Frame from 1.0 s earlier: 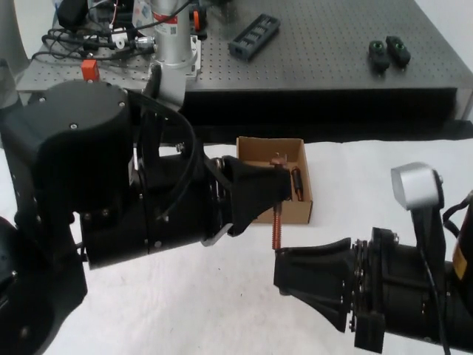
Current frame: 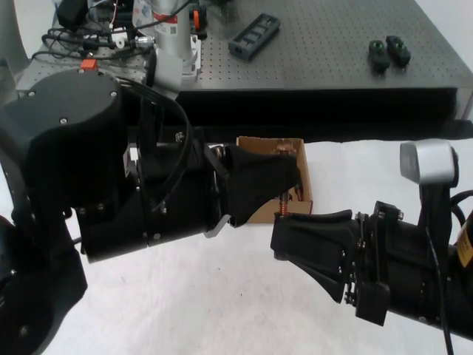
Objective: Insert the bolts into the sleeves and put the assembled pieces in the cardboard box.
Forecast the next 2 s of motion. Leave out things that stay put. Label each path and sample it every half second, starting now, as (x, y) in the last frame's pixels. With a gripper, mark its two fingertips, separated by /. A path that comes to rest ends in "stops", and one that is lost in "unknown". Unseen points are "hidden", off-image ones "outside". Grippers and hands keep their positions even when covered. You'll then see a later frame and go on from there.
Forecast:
copper-colored bolt: (284, 193) (300, 198) (293, 164) (270, 174) (264, 185)
black sleeve: (281, 237) (301, 197) (292, 158) (269, 169) (262, 180)
left gripper: (297, 169)/(294, 179) (306, 175)/(297, 188) (250, 224)/(237, 211) (180, 301)/(168, 267) (142, 354)/(135, 315)
right gripper: (273, 233)/(277, 241) (293, 194)/(296, 202) (282, 158)/(288, 156) (256, 165)/(266, 161) (253, 174)/(262, 169)

